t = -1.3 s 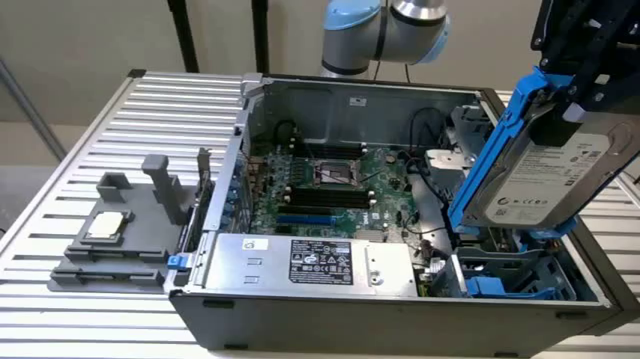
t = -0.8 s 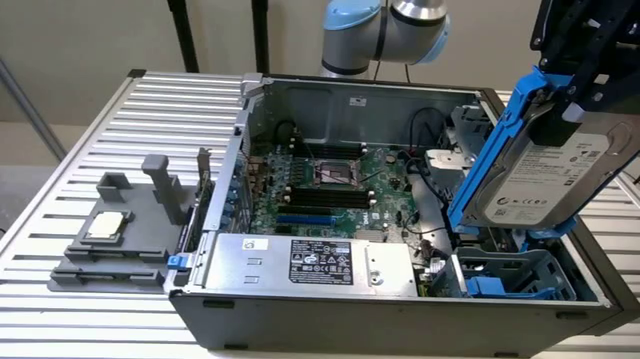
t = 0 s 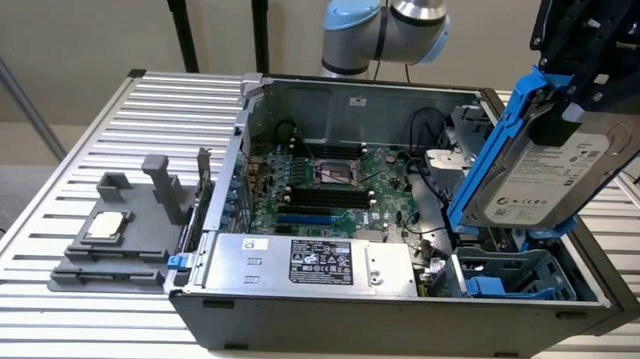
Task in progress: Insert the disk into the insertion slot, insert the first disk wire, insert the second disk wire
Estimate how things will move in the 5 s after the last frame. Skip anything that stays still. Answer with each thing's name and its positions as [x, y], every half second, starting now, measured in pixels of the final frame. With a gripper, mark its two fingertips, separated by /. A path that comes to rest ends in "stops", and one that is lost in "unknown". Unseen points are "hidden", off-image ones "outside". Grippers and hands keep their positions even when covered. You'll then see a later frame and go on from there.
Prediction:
hard disk in blue caddy: [548, 165] [551, 174] [553, 183] [556, 192] [559, 201] [558, 207] [555, 211] [553, 215] stops
gripper: [532, 120]/[546, 139] [561, 125]/[578, 143] [564, 140]/[581, 160] [560, 152]/[577, 172] [555, 160]/[571, 181] [552, 168]/[567, 188] [550, 172]/[565, 192] [550, 174]/[565, 195] [550, 178]/[565, 199] stops

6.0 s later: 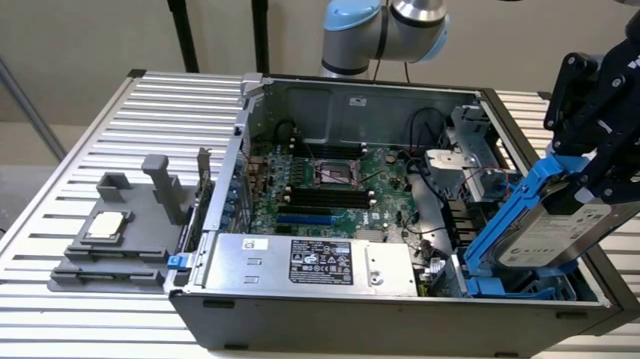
hard disk in blue caddy: [550, 222] [548, 224] [547, 226] [545, 227] [544, 228] [543, 228] stops
gripper: [547, 186]/[562, 207] [546, 187]/[560, 208] [544, 189]/[558, 210] [542, 191]/[556, 212] [541, 192]/[555, 213] [540, 193]/[554, 214] stops

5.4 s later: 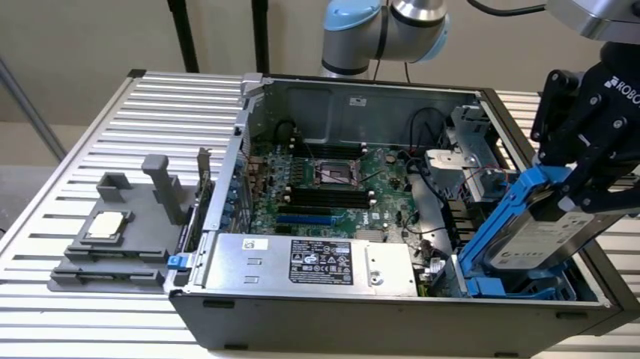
hard disk in blue caddy: [538, 228] [537, 229] [535, 230] [534, 230] [531, 235] [528, 240] [524, 245] [521, 249] stops
gripper: [535, 193]/[549, 214] [534, 194]/[547, 214] [533, 195]/[546, 215] [531, 196]/[544, 216] [530, 196]/[544, 217] [529, 193]/[546, 220] [528, 194]/[545, 221] [524, 200]/[541, 227] [520, 206]/[536, 233] [517, 211]/[532, 237] [518, 215]/[529, 235]

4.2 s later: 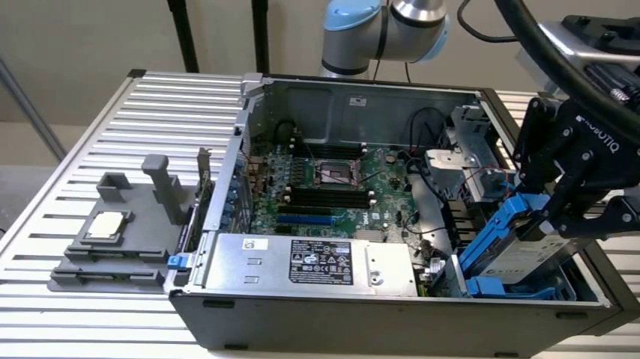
hard disk in blue caddy: [520, 249] [519, 249] [519, 249] [519, 249] [518, 249] [516, 248] [516, 248] [516, 247] [516, 246] [510, 254] [503, 264]
gripper: [519, 208]/[534, 235] [518, 214]/[530, 235] [519, 215]/[530, 235] [520, 215]/[531, 234] [515, 215]/[526, 234] [512, 214]/[523, 234] [512, 213]/[523, 233] [511, 209]/[522, 229] stops

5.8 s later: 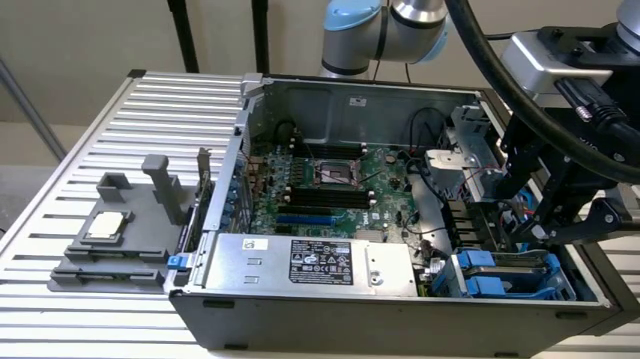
gripper: [508, 200]/[526, 234] [507, 197]/[528, 236] [508, 197]/[529, 236] [508, 197]/[529, 236] [508, 197]/[529, 236] [513, 197]/[534, 236] [531, 197]/[554, 237] [543, 202]/[567, 241] [551, 206]/[575, 245] [547, 212]/[571, 249] [543, 216]/[567, 253]

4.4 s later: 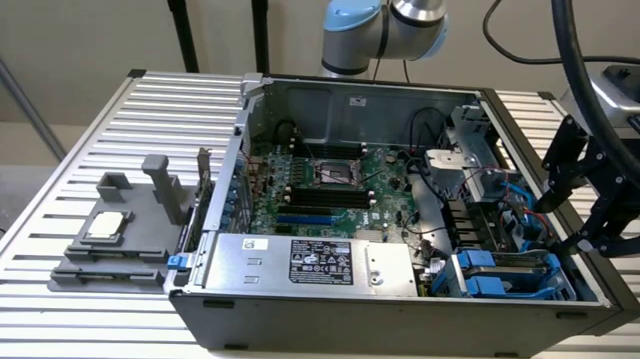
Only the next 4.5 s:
gripper: [548, 210]/[572, 248] [544, 215]/[568, 252] [540, 219]/[563, 255] [531, 220]/[554, 256] [523, 214]/[551, 257] [526, 219]/[555, 265] [533, 231]/[564, 281] [538, 235]/[570, 287] [547, 242]/[571, 282] [549, 243]/[569, 277]

